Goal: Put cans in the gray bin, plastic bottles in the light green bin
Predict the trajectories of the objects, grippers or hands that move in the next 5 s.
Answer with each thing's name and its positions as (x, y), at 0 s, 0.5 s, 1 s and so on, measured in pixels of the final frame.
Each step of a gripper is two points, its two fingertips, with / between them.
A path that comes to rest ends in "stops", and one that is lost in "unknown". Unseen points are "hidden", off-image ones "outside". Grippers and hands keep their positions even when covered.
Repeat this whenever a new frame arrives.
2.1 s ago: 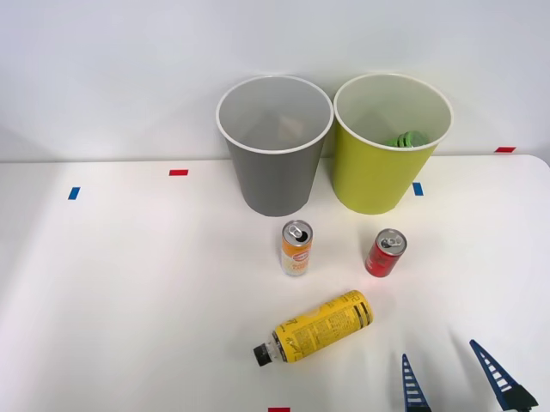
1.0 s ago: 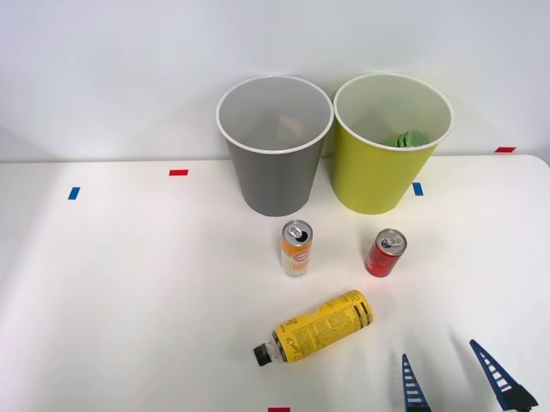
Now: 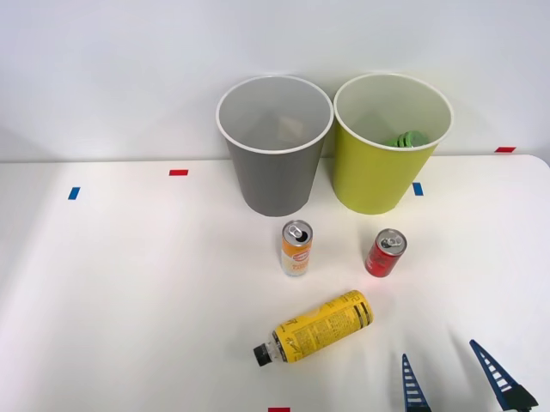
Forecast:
robot's right gripper: (408, 358)/(471, 345) (408, 358)/(471, 345) (408, 358)/(471, 345) (408, 358)/(471, 345) (404, 367)/(466, 356) (414, 341)/(475, 337) (388, 300)/(442, 292) (377, 270)/(429, 263) (361, 248)/(410, 242) (359, 237)/(405, 231) (376, 234)/(385, 233)

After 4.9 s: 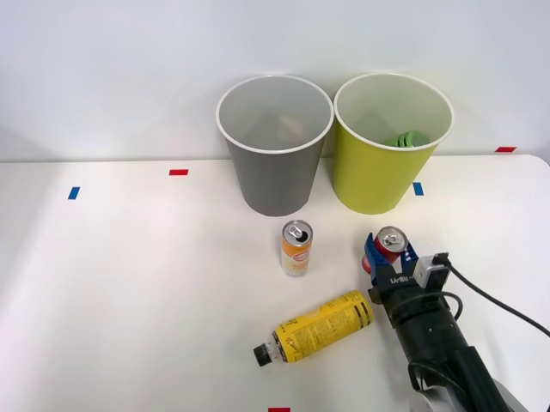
red soda can: (385, 251) (384, 240) (386, 219) (373, 170) (344, 130) (309, 99) (274, 69) (263, 110) hidden hidden hidden
robot's right gripper: (375, 235)/(388, 233) (377, 227)/(381, 226) (377, 202)/(381, 201) (365, 158)/(369, 157) (337, 76)/(341, 76) (296, 38)/(300, 38) (259, 40)/(263, 40) (243, 47)/(275, 43) (263, 64)/(317, 51) (328, 115)/(383, 101) (386, 177)/(443, 168)

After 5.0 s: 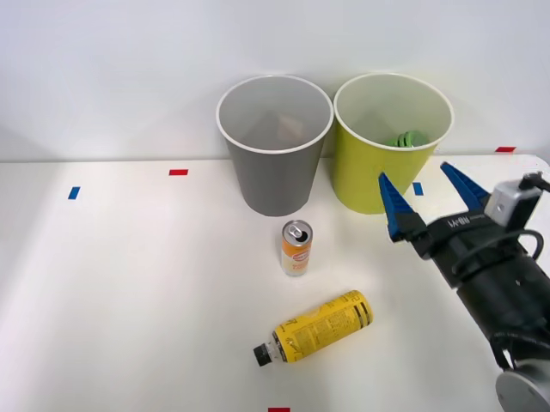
robot's right gripper: (386, 177)/(443, 168) (407, 243)/(462, 238) (416, 279)/(472, 281) (412, 290)/(472, 289) (406, 295)/(466, 294) (407, 320)/(469, 314) (405, 351)/(469, 340) (418, 368)/(486, 362) (418, 363)/(487, 358) stops

